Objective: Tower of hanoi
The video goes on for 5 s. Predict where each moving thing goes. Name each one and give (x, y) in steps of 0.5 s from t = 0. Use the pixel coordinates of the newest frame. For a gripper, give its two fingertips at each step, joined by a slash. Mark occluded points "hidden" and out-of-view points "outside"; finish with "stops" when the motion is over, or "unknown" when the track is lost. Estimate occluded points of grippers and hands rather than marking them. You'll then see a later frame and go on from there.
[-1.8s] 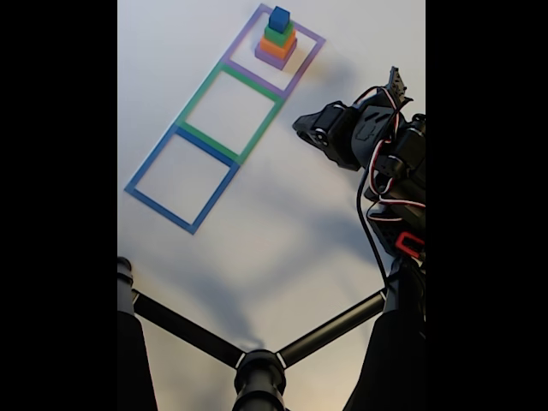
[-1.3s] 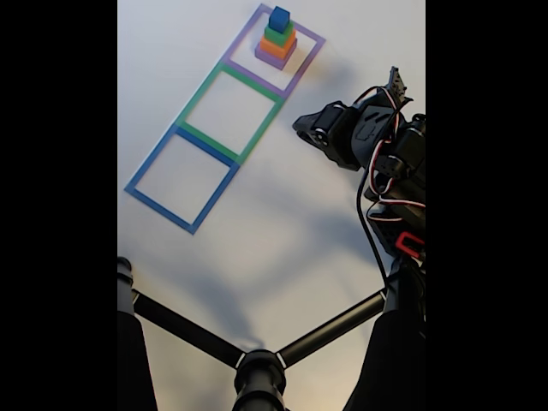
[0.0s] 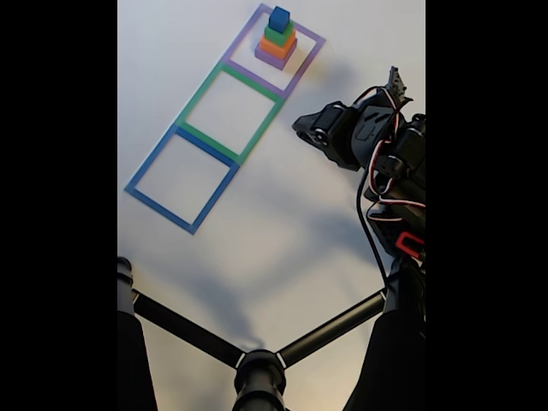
black robot gripper: (294, 128)/(296, 123) (296, 90)/(299, 86) (299, 53)/(302, 48) (311, 21)/(314, 15) (344, 13)/(354, 5) (322, 20)/(356, 3) (299, 27)/(353, 1) (279, 28)/(332, 0) (270, 30)/(323, 0) (259, 33)/(309, 0) (248, 35)/(296, 0)

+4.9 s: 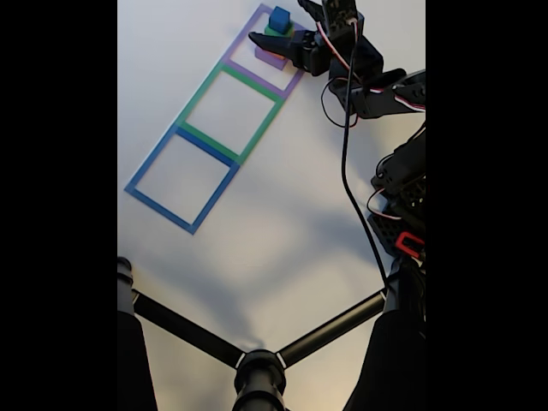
small blue cube: (279, 20) (279, 20) (279, 20) (279, 19) (278, 17) (277, 16) (271, 11) hidden (314, 30) (267, 75) (235, 88)
black robot gripper: (250, 35)/(299, 0) (245, 36)/(291, 3) (248, 38)/(291, 9) (251, 34)/(288, 9) (258, 28)/(285, 9) (264, 22)/(283, 9) (265, 9)/(282, 2) (290, 10)/(311, 3) (301, 41)/(322, 25) (258, 84)/(274, 67) (226, 95)/(241, 78)

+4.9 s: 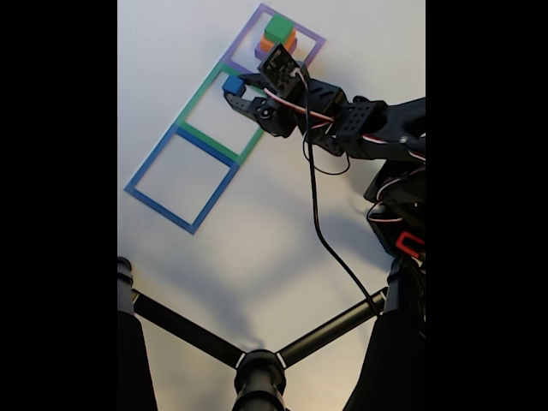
small blue cube: (234, 86) (241, 96) (239, 98) (241, 101) (242, 105) stops
black robot gripper: (225, 94)/(240, 76) (232, 103)/(246, 86) (231, 104)/(245, 88) (232, 108)/(245, 92) (229, 118)/(246, 95) (210, 106)/(229, 80) (241, 80)/(260, 55) (299, 47)/(320, 25) (327, 34)/(357, 13) (297, 52)/(344, 25) (270, 62)/(321, 27)

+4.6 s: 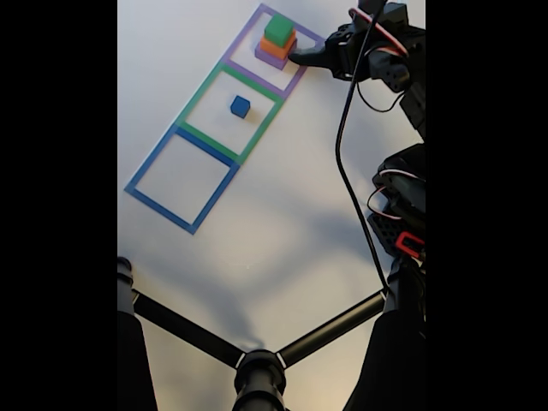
green cube: (278, 30) (278, 30) (278, 30) (278, 30) (278, 30) (277, 30) (277, 29) (276, 29) (265, 20) (250, 9) (251, 54)
black robot gripper: (289, 57)/(340, 28) (263, 64)/(313, 27) (260, 65)/(311, 28) (256, 54)/(307, 17) (248, 50)/(296, 14) (251, 45)/(292, 15) (256, 39)/(288, 16) (260, 34)/(284, 18) (250, 26)/(274, 9) (236, 24)/(260, 3) (239, 72)/(261, 44)

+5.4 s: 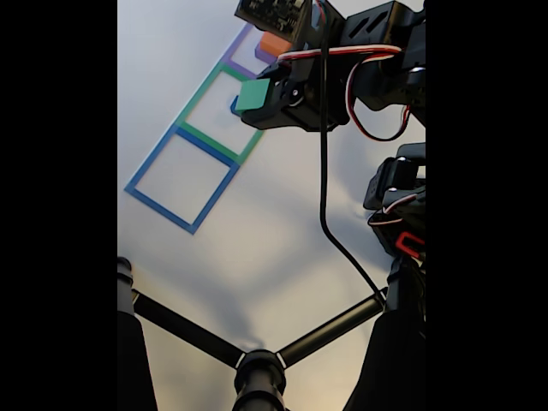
green cube: (253, 96) (226, 126) (203, 154) (194, 170) (192, 171) stops
black robot gripper: (242, 117)/(263, 82) (215, 143)/(231, 113) (191, 168)/(202, 140) (184, 183)/(192, 156) (178, 189)/(185, 155) (171, 195)/(179, 154) (205, 165)/(216, 126) (265, 110)/(281, 79) (299, 86)/(320, 59) (283, 107)/(310, 73) (253, 117)/(289, 74)

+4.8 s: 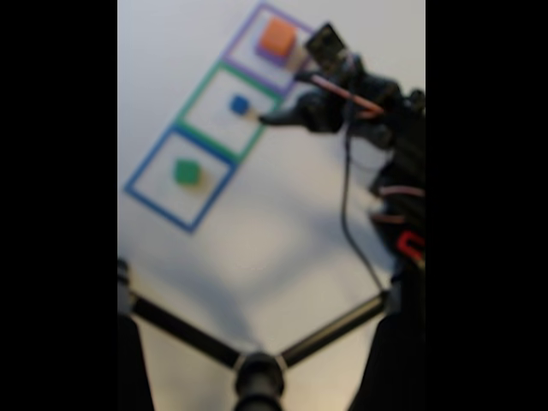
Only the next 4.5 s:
black robot gripper: (259, 119)/(295, 77) (243, 114)/(278, 69) (236, 124)/(267, 79) (228, 128)/(258, 84) (225, 128)/(254, 87) (225, 125)/(251, 89) (228, 117)/(249, 90) (232, 111)/(248, 90) (234, 109)/(246, 92) (223, 110)/(235, 93)

